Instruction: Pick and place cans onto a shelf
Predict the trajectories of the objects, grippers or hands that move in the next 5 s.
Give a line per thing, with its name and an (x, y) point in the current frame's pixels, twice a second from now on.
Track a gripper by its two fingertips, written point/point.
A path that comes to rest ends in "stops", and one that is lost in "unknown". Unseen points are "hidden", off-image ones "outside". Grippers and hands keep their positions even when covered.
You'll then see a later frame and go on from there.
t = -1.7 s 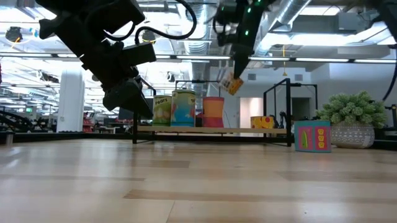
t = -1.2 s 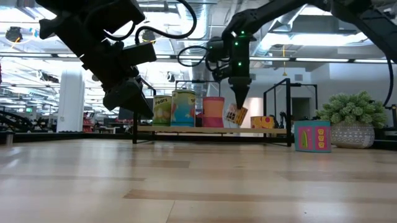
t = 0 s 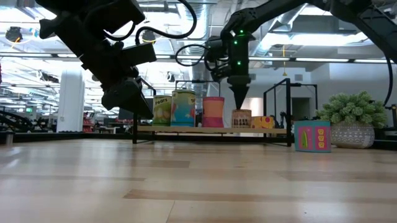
robot's right gripper: (239, 109)/(239, 109) (248, 85)/(247, 86) (255, 96)/(254, 97) (254, 104)/(254, 104) (250, 102)/(249, 101) (255, 111)/(253, 110) (255, 111)/(253, 110) (251, 112)/(249, 110) (250, 108)/(249, 106) (264, 73)/(262, 77) (305, 89)/(300, 91)

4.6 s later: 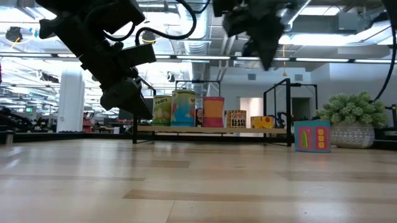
teal and pink can: (313, 136) (313, 136) (308, 136) (280, 123) (252, 110) (243, 110) (241, 114) (239, 118) stops
robot's right gripper: (274, 68)/(270, 72) (302, 95)/(298, 97) (318, 126)/(313, 126) (280, 121)/(279, 121) (246, 93)/(246, 93) (236, 107)/(236, 107) stops

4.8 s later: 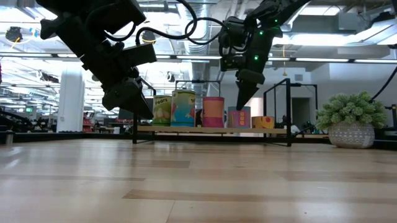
robot's right gripper: (237, 110)/(237, 110) (237, 110)/(237, 110) (238, 111)/(238, 109) (242, 96)/(242, 96) (269, 106)/(268, 106) (268, 121)/(266, 120) (270, 121)/(269, 120) (270, 121)/(269, 120) (266, 121)/(265, 119) (262, 121)/(261, 119) (256, 120)/(256, 118)

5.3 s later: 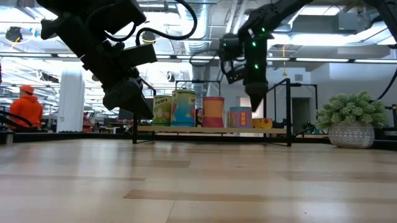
robot's left gripper: (151, 115)/(151, 118) (151, 115)/(151, 118) (150, 115)/(151, 118) (150, 116)/(151, 120) (151, 116)/(151, 119) (151, 117)/(151, 120) (151, 117)/(151, 120) (150, 118)/(151, 121) (175, 73)/(177, 77) (169, 13)/(172, 16) (164, 30)/(167, 32)
robot's right gripper: (253, 112)/(253, 110) (242, 66)/(242, 65) (245, 17)/(245, 21) outside outside outside outside outside (242, 12)/(241, 12) (235, 55)/(237, 54) (236, 80)/(236, 79)

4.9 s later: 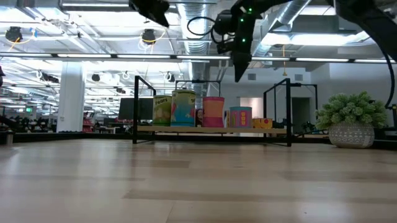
robot's left gripper: (165, 25)/(168, 27) (163, 39)/(166, 40) stops
robot's right gripper: (236, 81)/(236, 80) (238, 82)/(238, 82) (252, 91)/(251, 91) (255, 104)/(254, 104) (257, 113)/(257, 113) (258, 118)/(258, 118) (254, 118)/(254, 118) (258, 118)/(257, 118) (252, 118)/(252, 118) (251, 111)/(251, 111) (235, 64)/(235, 64)

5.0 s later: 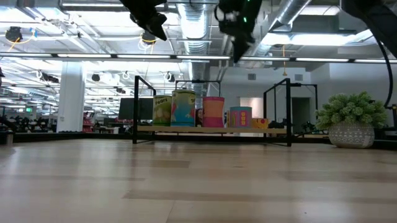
robot's left gripper: (163, 39)/(165, 40) (156, 47)/(158, 49) (134, 24)/(135, 22) (136, 30)/(138, 29) (138, 34)/(139, 32) (126, 57)/(128, 53) (112, 62)/(114, 58) (102, 89)/(104, 86) (82, 110)/(84, 109) (80, 100)/(79, 98) (76, 101)/(75, 99)
robot's right gripper: (235, 64)/(235, 64) (220, 44)/(221, 45) (239, 49)/(239, 50) (254, 25)/(254, 26) (261, 47)/(261, 49) (275, 66)/(275, 68) (283, 81)/(283, 82) (288, 100)/(288, 101) (300, 100)/(300, 101) (305, 59)/(305, 61) (310, 56)/(309, 58)

